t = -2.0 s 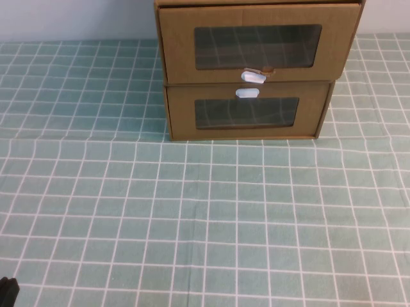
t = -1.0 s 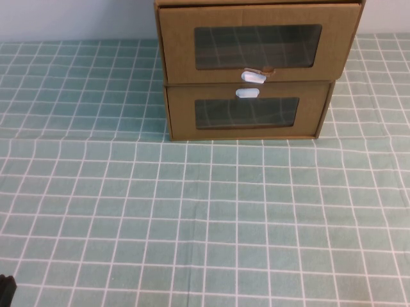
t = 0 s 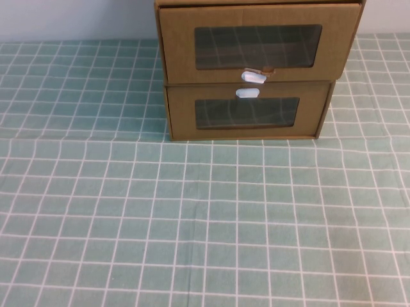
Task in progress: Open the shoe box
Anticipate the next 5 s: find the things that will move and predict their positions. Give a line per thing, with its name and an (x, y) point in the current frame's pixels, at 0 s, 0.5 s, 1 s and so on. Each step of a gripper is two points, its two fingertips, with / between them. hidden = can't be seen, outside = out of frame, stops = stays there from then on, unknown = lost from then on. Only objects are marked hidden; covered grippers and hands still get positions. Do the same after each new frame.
right gripper: outside outside outside outside outside (302, 155)/(304, 148) (285, 156)/(287, 149) outside outside outside (258, 91)/(274, 88)

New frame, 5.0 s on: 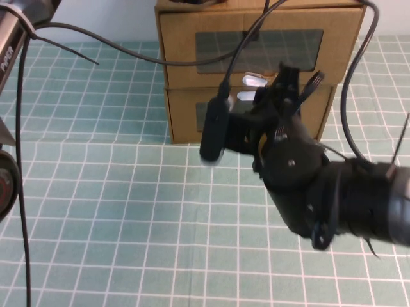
brown cardboard shoe box drawer: (259, 48) (263, 54) (263, 54) (262, 52) (261, 48) (260, 50) (259, 52) (261, 56) (267, 68) (271, 82) (269, 86)
left gripper: (223, 1)/(221, 0) (233, 7)/(235, 2) (232, 7)/(234, 2) (231, 6)/(232, 2) (228, 3)/(227, 0) (230, 4)/(232, 1) (229, 6)/(231, 1) (228, 4)/(228, 1) (227, 1)/(225, 0) (227, 1)/(225, 0) outside
right gripper: (258, 91)/(274, 88) (252, 88)/(270, 77) (252, 83)/(268, 74) (252, 79)/(268, 73) (253, 79)/(267, 76) (252, 79)/(263, 76) (250, 78)/(260, 76) (252, 91)/(264, 89) (258, 125)/(272, 123) (264, 159)/(277, 157) (268, 168)/(291, 153)

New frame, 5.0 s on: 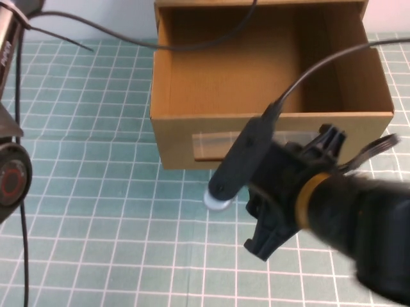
left gripper: outside outside outside outside outside outside (8, 269)/(18, 272) (10, 272)/(20, 275) (12, 276)/(22, 279) (15, 280)/(24, 283) (15, 280)/(24, 283)

